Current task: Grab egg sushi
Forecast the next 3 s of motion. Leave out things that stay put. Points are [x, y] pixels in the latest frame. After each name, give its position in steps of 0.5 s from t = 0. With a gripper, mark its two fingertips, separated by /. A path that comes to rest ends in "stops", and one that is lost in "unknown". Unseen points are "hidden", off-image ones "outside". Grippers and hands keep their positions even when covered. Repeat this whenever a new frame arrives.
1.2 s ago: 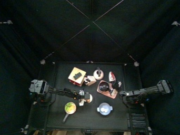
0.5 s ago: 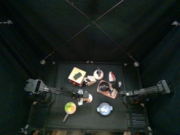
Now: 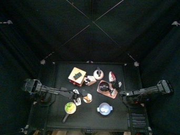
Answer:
robot's left gripper: [81, 96]/[82, 103] [78, 100]/[81, 106] [72, 107]/[76, 112] [71, 106]/[75, 111] stops

